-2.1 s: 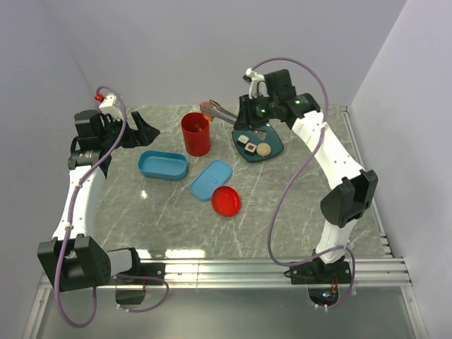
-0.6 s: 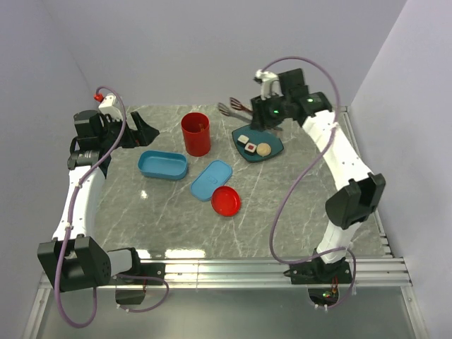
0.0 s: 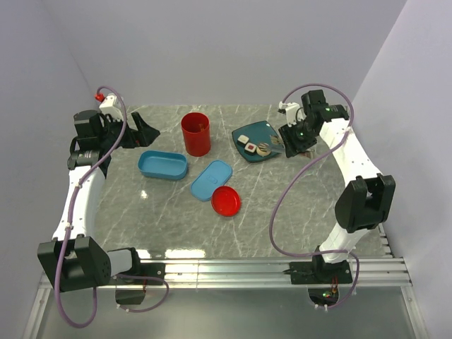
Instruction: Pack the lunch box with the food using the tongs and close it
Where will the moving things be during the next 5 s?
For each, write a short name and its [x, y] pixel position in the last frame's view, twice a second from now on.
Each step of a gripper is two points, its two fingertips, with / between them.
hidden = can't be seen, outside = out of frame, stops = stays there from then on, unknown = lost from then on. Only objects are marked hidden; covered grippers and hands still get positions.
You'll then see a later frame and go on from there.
metal tongs: [283, 149] [282, 150] [281, 151] [277, 151] [261, 146] [235, 143] [193, 150] [178, 156] [173, 156] [171, 160] [172, 162]
round beige bun: [263, 149] [263, 149] [263, 149] [259, 147] [239, 141] [211, 139] [170, 149] [156, 155] [151, 154] [150, 157] [150, 160]
robot's left gripper: [139, 132]/[159, 132] [139, 132]/[159, 132] [139, 132]/[159, 132] [139, 132]/[159, 132] [140, 133]/[159, 132] [134, 132]/[152, 129] [131, 133]/[148, 128] [129, 132]/[145, 126] stops
robot's right gripper: [288, 156]/[297, 151] [286, 160]/[296, 154] [285, 159]/[295, 154] [285, 156]/[293, 152] [288, 150]/[294, 146] [238, 153]/[242, 147] [201, 160]/[204, 154] [185, 163]/[189, 157] [181, 165]/[185, 159] [180, 169]/[184, 163] [179, 170]/[184, 163]

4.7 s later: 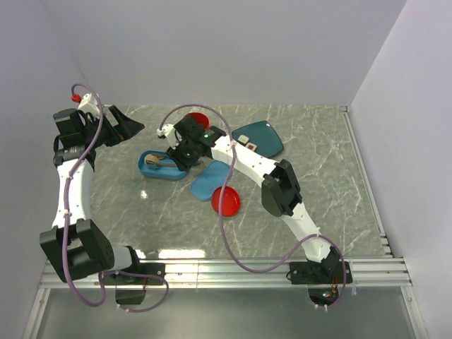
metal tongs: [172, 162] [172, 162] [171, 162] [171, 162] [175, 162] [182, 162] [241, 149] [272, 146] stops
robot's right gripper: [180, 170]/[184, 163] [179, 171]/[184, 163] [180, 173]/[185, 165] [178, 173]/[185, 164] [177, 168]/[183, 159] [184, 168]/[189, 159] [242, 161]/[248, 154] [279, 154]/[286, 148] stops

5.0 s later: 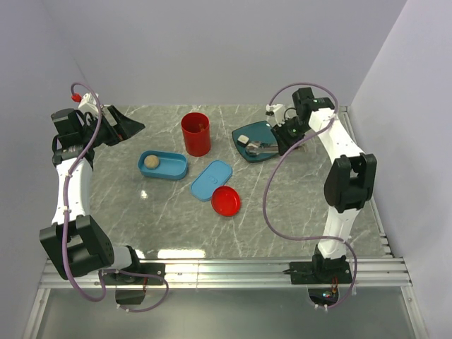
metal tongs: [273, 148] [238, 159] [196, 154] [188, 155] [184, 158] [187, 163] [186, 162] [184, 162] [185, 161] [186, 158] [219, 160]
sushi roll with red centre: [251, 148] [211, 162] [172, 157] [165, 154] [163, 157] [165, 163] stops
robot's right gripper: [281, 154]/[285, 150] [251, 166]/[254, 159] [205, 161]/[208, 154] [196, 161]/[199, 154] [192, 164]/[196, 157] [194, 169]/[197, 162] [193, 168]/[196, 161] [191, 168]/[195, 160] [190, 168]/[194, 159] [193, 167]/[196, 158] [226, 167]/[231, 159]

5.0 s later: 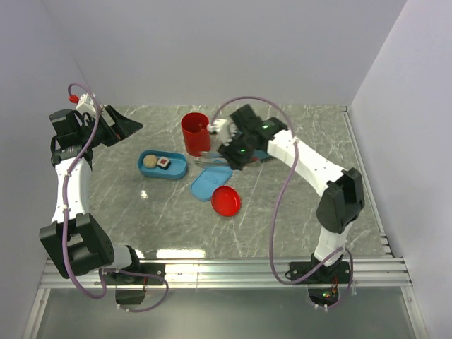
metal tongs: [222, 160] [268, 139] [264, 138] [263, 138] [263, 138] [266, 140] [231, 156] [201, 161] [195, 159] stops
sushi roll with pale centre: hidden [243, 141] [243, 141] [243, 140] [244, 139] [246, 139] [206, 160] [177, 165] [173, 162] [174, 163] [174, 170]
robot's right gripper: [232, 168]/[236, 160] [275, 147]/[281, 141] [272, 145]/[280, 138] [270, 146]/[277, 140] [270, 144]/[275, 139] [274, 148]/[278, 144] [243, 162]/[246, 157] [207, 166]/[210, 160] [203, 164]/[206, 159] stops

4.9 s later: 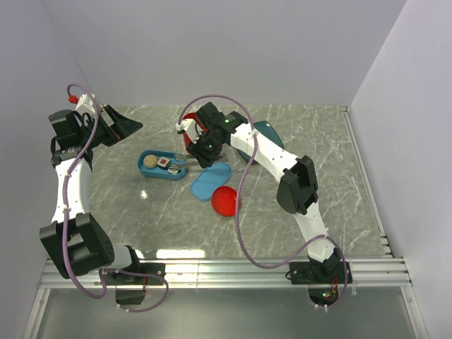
metal tongs: [196, 162] [194, 159] [241, 144] [262, 146] [273, 153] [275, 166] stops
round red lid: [226, 201] [226, 201] [226, 201] [226, 201] [226, 201] [226, 201] [226, 201] [226, 201] [226, 201] [221, 193] [207, 171]
robot's left gripper: [127, 131]/[141, 124] [127, 131]/[141, 124] [127, 130]/[140, 123] [126, 131]/[140, 125] [123, 133]/[138, 126] [122, 133]/[137, 127] [123, 134]/[138, 129] [129, 136]/[142, 136] [133, 144]/[146, 146] [134, 145]/[147, 147] [135, 139]/[149, 145]
robot's right gripper: [202, 167]/[207, 159] [201, 166]/[206, 158] [248, 153]/[254, 146] [274, 152]/[284, 148] [271, 163]/[284, 158] [271, 175]/[286, 169] [272, 176]/[288, 168] [250, 164]/[259, 155] [235, 194]/[241, 187] [233, 195]/[235, 193] [214, 172]/[214, 172]

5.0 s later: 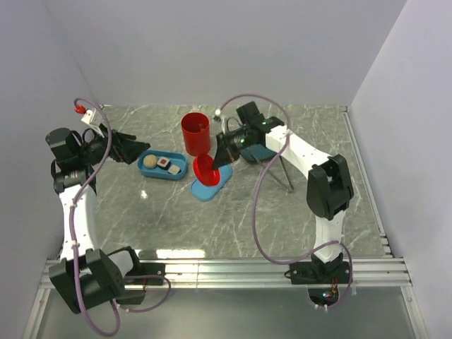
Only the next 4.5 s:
round red lid: [206, 169] [209, 121] [210, 114] [209, 116] [208, 99] [203, 83] [192, 110] [194, 117] [196, 122] [196, 123]
robot's left gripper: [135, 137]/[149, 144] [159, 125]/[171, 146] [178, 104]/[187, 125] [200, 110]/[202, 121] [203, 112]/[204, 115] [196, 76]/[198, 78] [189, 106]/[191, 107] [191, 114]/[193, 115] [194, 120]/[196, 121] [193, 118]/[202, 124]
robot's right gripper: [212, 168]/[212, 168] [204, 127]/[204, 127] [205, 124]/[205, 124] [199, 127]/[199, 127] [203, 124]/[198, 133] [243, 108]/[249, 117] [252, 125]/[265, 127] [254, 126]/[267, 128] [254, 128]/[268, 129] [254, 131]/[268, 131]

